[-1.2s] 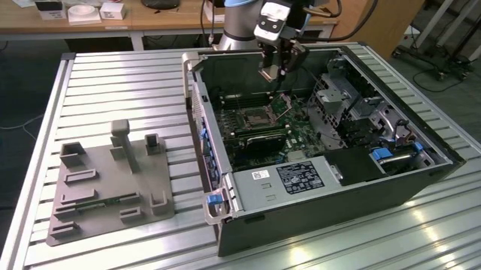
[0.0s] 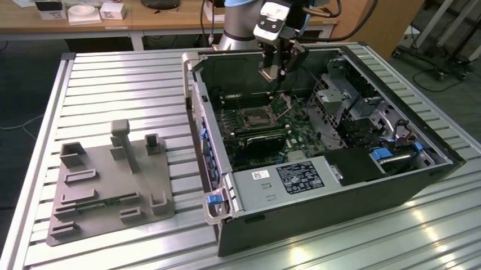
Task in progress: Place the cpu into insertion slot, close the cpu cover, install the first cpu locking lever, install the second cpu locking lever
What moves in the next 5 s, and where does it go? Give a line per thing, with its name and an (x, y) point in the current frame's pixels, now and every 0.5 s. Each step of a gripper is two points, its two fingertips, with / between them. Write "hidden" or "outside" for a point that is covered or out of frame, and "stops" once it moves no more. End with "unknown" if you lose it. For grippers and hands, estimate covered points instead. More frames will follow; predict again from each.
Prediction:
square silver CPU chip: (270, 73) (270, 73) (270, 73) (270, 73) (269, 75) (269, 78) (268, 79) (268, 81) (267, 82) stops
gripper: (280, 85)/(269, 74) (280, 85)/(269, 74) (280, 86)/(270, 74) (279, 87)/(270, 75) (278, 88)/(270, 76) (277, 90)/(269, 78) (276, 92)/(268, 80) (275, 94)/(268, 82) stops

